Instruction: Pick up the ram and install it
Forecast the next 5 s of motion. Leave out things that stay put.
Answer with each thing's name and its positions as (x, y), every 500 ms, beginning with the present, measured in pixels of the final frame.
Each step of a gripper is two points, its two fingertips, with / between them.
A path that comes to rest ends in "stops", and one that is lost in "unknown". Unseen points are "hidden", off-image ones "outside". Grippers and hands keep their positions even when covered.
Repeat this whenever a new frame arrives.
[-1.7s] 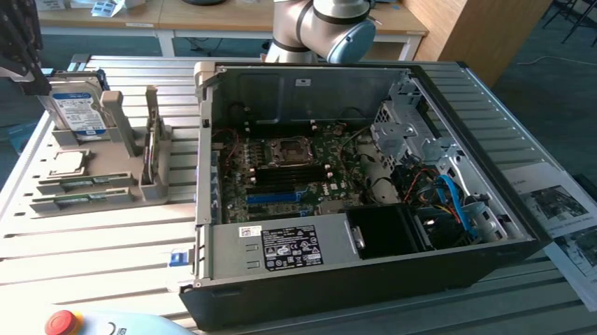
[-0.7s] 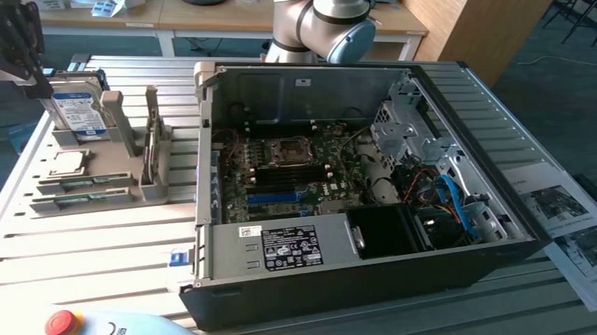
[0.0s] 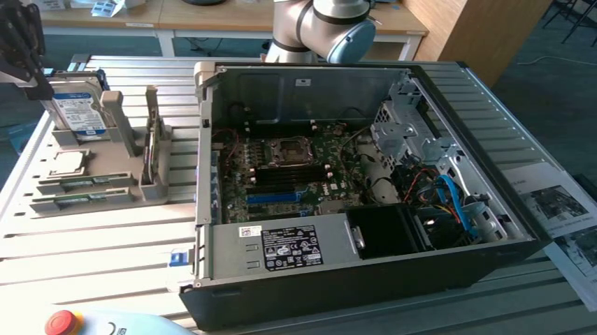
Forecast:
gripper: (46, 100)/(45, 100) (46, 100)/(46, 100) (47, 98)/(45, 102) (47, 96)/(44, 104) (48, 96)/(44, 104) (48, 94)/(43, 105) (49, 96)/(44, 107) (51, 100)/(46, 111) (54, 105)/(49, 116) (57, 110)/(52, 120) (60, 113)/(55, 124)

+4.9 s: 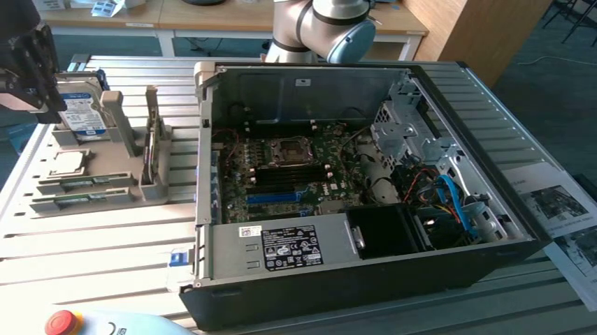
gripper: (59, 112)/(54, 123) (61, 116)/(56, 127) (65, 122)/(60, 133) (67, 125)/(62, 136) (68, 128)/(64, 139) (70, 131)/(66, 142) (72, 134)/(68, 145) (74, 137)/(70, 148) (75, 140)/(71, 150) (77, 142)/(73, 153) (78, 144)/(74, 155)

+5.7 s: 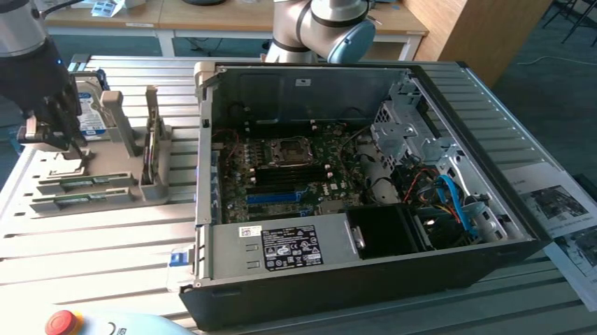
gripper: (80, 148)/(76, 158) (81, 149)/(77, 160) (81, 150)/(77, 160) (80, 151)/(77, 161) (80, 153)/(76, 163) (80, 153)/(76, 164) (81, 155)/(78, 166) (83, 158)/(79, 168) stops

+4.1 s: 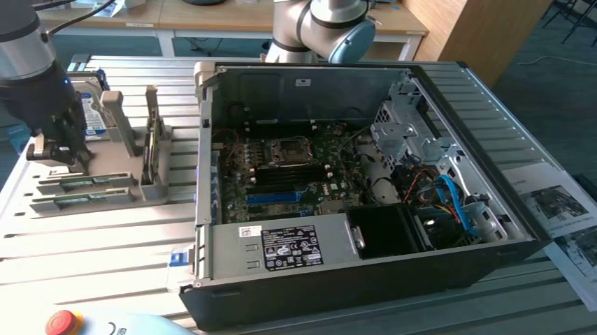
gripper: (85, 160)/(81, 171) (85, 161)/(81, 171) (85, 162)/(82, 172) (86, 163)/(83, 174) (87, 166)/(84, 176) (88, 168)/(85, 179) (89, 168)/(85, 179) (88, 169)/(85, 180) stops

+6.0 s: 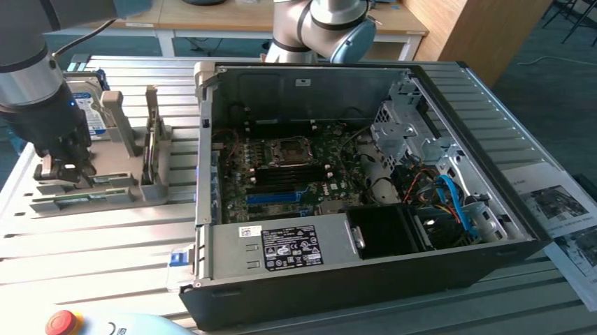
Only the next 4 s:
gripper: (89, 176)/(86, 187) (89, 176)/(86, 187) (89, 176)/(86, 187) (90, 178)/(88, 189) (92, 181)/(89, 191) (93, 183)/(91, 193) (95, 185)/(92, 195) stops

